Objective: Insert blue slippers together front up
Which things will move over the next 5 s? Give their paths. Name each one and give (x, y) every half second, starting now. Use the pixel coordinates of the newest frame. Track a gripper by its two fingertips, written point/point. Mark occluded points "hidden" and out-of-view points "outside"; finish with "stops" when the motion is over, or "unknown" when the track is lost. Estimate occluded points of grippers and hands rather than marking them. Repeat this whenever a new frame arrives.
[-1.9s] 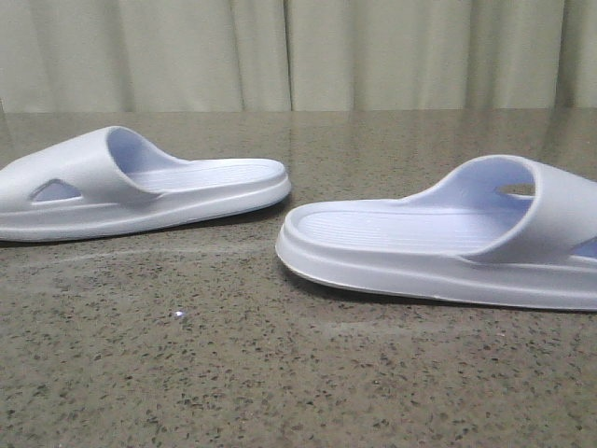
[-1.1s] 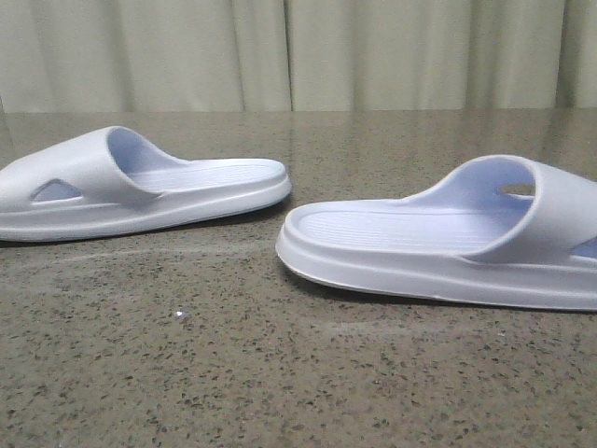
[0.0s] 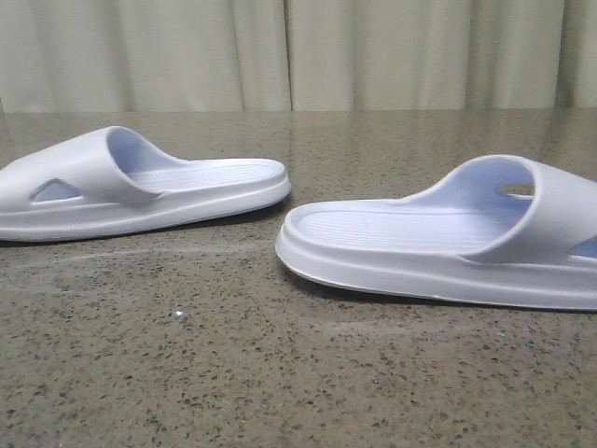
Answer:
pale blue slipper: (468, 240) (468, 240) (465, 239) (468, 240) (468, 240) (468, 240) (473, 235) (468, 237) (468, 238) (466, 237) (465, 202)

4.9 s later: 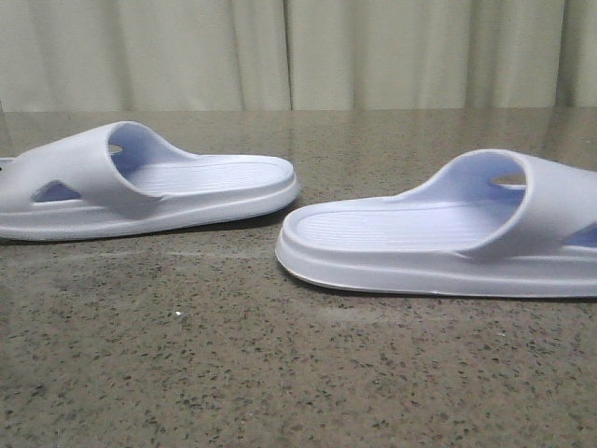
pale blue slipper: (136, 187) (136, 181) (149, 166) (156, 136) (162, 106) (155, 112) (145, 127) (140, 125) (136, 119) (137, 116) (136, 113)
pale blue slipper: (463, 231) (476, 86) (454, 65) (430, 63) (398, 70) (355, 84) (309, 99) (292, 97) (268, 109) (260, 111) (255, 105)
left gripper: outside outside (9, 110)/(2, 140) (12, 83)/(3, 115) (20, 53)/(8, 84) (20, 40)/(7, 72) (18, 32)/(4, 63) (19, 26)/(5, 58) (19, 20)/(5, 53) (20, 17)/(5, 50) (21, 12)/(6, 45)
right gripper: outside outside outside (582, 14)/(592, 40) (547, 35)/(559, 59) (495, 54)/(509, 76) (441, 72)/(456, 91) (423, 61)/(438, 81) (392, 96)/(407, 113) (383, 105)/(398, 123) (376, 95)/(391, 113)

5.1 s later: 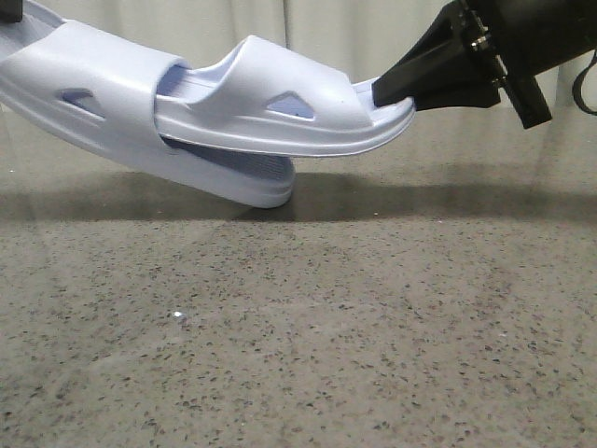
pale blue slipper: (136, 112) (151, 93) (159, 96) (154, 130) (150, 164) (147, 184) stops
pale blue slipper: (254, 104) (283, 83) (294, 79) (279, 102) (263, 125) (252, 138) (253, 139) stops
left gripper: (21, 11)/(6, 44) (28, 7)/(13, 37) (34, 20)/(15, 50) (36, 61)/(12, 90) (38, 102)/(8, 131) (34, 68)/(2, 99) outside outside outside outside outside
right gripper: (374, 92)/(390, 111) (406, 78)/(421, 98) (432, 62)/(447, 84) (449, 44)/(462, 72) (466, 27)/(478, 59) (491, 16)/(504, 50) outside (546, 9)/(548, 32) outside outside outside

